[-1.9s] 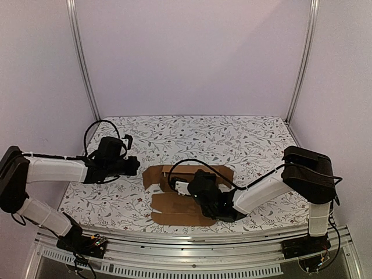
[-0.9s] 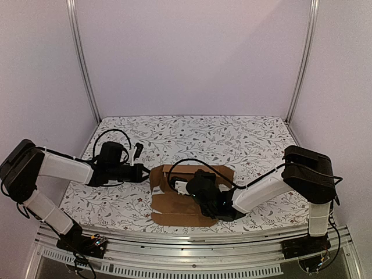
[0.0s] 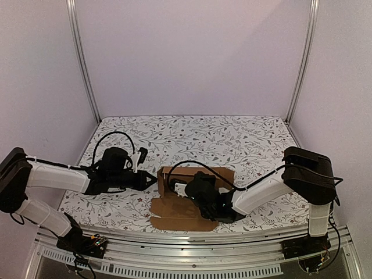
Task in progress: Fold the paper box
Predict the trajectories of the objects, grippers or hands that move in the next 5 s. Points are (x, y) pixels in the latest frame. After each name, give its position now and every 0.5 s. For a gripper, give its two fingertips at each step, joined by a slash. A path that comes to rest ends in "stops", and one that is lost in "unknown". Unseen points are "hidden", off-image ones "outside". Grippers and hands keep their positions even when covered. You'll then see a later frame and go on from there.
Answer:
brown cardboard box: (188, 196) (188, 198) (188, 200) (188, 201) (188, 201) (186, 202) (185, 203) (189, 203) (194, 205) (199, 206) (201, 205)
robot's left gripper: (155, 180)/(157, 180) (151, 185)/(154, 186) (151, 187)/(155, 189) (153, 192)/(161, 195) (156, 186)/(165, 190) (161, 185)/(165, 186) (167, 181)/(167, 181) (175, 177)/(176, 177) (185, 178)/(186, 178) (189, 179)/(189, 180) (192, 179)/(193, 179)
robot's right gripper: (199, 173)/(199, 173) (199, 176)/(199, 176) (198, 179)/(198, 179) (198, 180)/(198, 180) (198, 180)/(198, 180) (197, 182)/(197, 181) (193, 191)/(196, 175) (197, 180)/(207, 158) (205, 162)/(205, 162) (204, 159)/(204, 159) (200, 160)/(200, 160)

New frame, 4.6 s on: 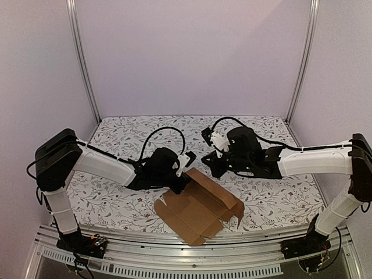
brown cardboard box: (199, 206) (201, 205) (202, 206) (203, 206) (203, 206) (203, 206) (204, 207) (203, 205) (196, 198) (192, 197) (191, 199)
robot's left gripper: (189, 179)/(190, 180) (192, 179)/(193, 179) (193, 178)/(194, 179) (192, 179)/(194, 180) (190, 180)/(193, 182) (193, 181)/(193, 181) (194, 182)/(194, 182) (193, 181)/(194, 181) (180, 175)/(181, 175) (171, 178)/(172, 178) (166, 183)/(167, 183)
robot's right gripper: (203, 160)/(203, 160) (199, 162)/(199, 162) (197, 167)/(197, 167) (195, 170)/(195, 170) (195, 171)/(195, 171) (194, 170)/(194, 170) (192, 167)/(192, 167) (192, 170)/(192, 170) (204, 160)/(204, 160) (221, 167)/(221, 167) (223, 175)/(223, 175)

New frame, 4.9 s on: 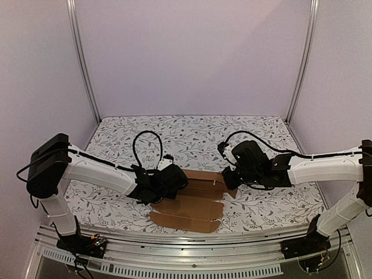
brown cardboard box: (191, 199) (190, 200) (192, 199) (190, 194) (188, 189) (186, 181) (184, 170) (183, 159) (182, 155) (183, 156) (183, 166)
robot's left gripper: (167, 183)/(167, 183) (167, 184)/(167, 184) (169, 186)/(170, 186) (176, 186)/(176, 187) (171, 180)/(171, 180) (157, 169)/(158, 168) (163, 164)/(163, 164) (167, 162)/(167, 162) (168, 161)/(169, 161) (165, 164)/(166, 163) (162, 164)/(163, 164)
robot's right gripper: (223, 173)/(223, 173) (218, 178)/(218, 178) (214, 177)/(214, 177) (213, 168)/(213, 168) (214, 159)/(214, 159) (220, 150)/(220, 150) (222, 155)/(222, 155) (217, 142)/(217, 142) (206, 141)/(206, 141) (202, 149)/(202, 149) (211, 160)/(211, 160)

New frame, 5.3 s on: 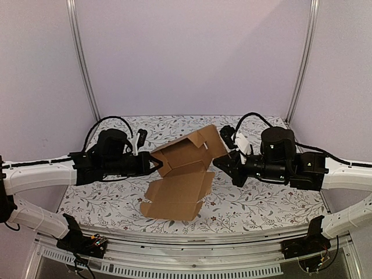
brown cardboard box: (183, 172) (177, 176) (174, 181) (170, 180) (166, 180) (165, 179) (162, 178) (161, 176) stops
robot's left gripper: (161, 164)/(162, 164) (157, 160)/(157, 160) (156, 159)/(156, 159) (153, 157)/(153, 157) (149, 157)/(150, 157) (146, 156)/(147, 157) (142, 159)/(142, 159) (139, 161)/(140, 161) (137, 164)/(138, 164) (134, 166)/(135, 165) (133, 167)/(134, 167)
robot's right gripper: (214, 163)/(214, 162) (228, 171)/(232, 163) (222, 169)/(225, 159) (208, 172)/(211, 163) (198, 167)/(201, 159) (190, 170)/(196, 161) (184, 163)/(192, 155) (180, 160)/(188, 153) (178, 154)/(182, 151) (174, 153)/(178, 150) (175, 149)/(175, 149)

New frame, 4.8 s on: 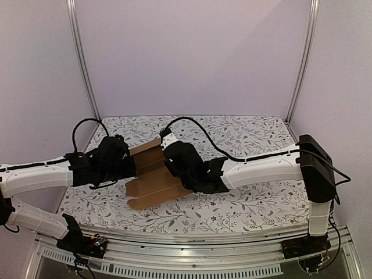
brown cardboard box: (158, 174) (159, 176) (159, 177) (174, 185) (179, 194) (173, 198) (173, 201) (173, 203) (174, 205) (173, 203) (171, 202)
robot's left gripper: (133, 167)/(134, 166) (132, 168)/(136, 167) (130, 169)/(141, 167) (120, 169)/(135, 167) (126, 160)/(141, 161) (146, 158)/(156, 159) (166, 160)/(166, 160) (172, 165)/(172, 166) (174, 167)/(174, 167) stops
robot's right gripper: (175, 149)/(175, 149) (175, 149)/(175, 148) (175, 147)/(176, 147) (192, 158)/(192, 157) (184, 166)/(184, 166) (175, 168)/(175, 168) (174, 171)/(175, 171) (176, 175)/(176, 175) (175, 177)/(178, 173) (173, 173)/(176, 170) (174, 171)/(174, 171)

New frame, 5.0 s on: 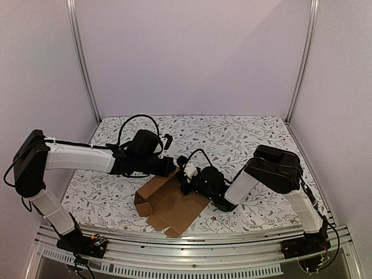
brown cardboard box: (171, 202) (175, 199) (179, 197) stops
robot's left gripper: (175, 168)/(175, 168) (161, 156)/(173, 158) (126, 175)/(142, 175) (126, 192)/(140, 191) (137, 195)/(148, 196) (146, 197)/(157, 198) (149, 193)/(160, 195) (151, 189)/(158, 190) (153, 185)/(154, 185) (153, 182)/(154, 182) (157, 179)/(158, 179)
robot's right gripper: (174, 171)/(174, 171) (182, 170)/(182, 170) (190, 169)/(191, 169) (192, 169)/(192, 169) (192, 169)/(192, 169) (192, 170)/(192, 169) (193, 170)/(193, 170) (195, 173)/(196, 173) (197, 176)/(197, 176) (191, 188)/(200, 185) (192, 190)/(206, 183)

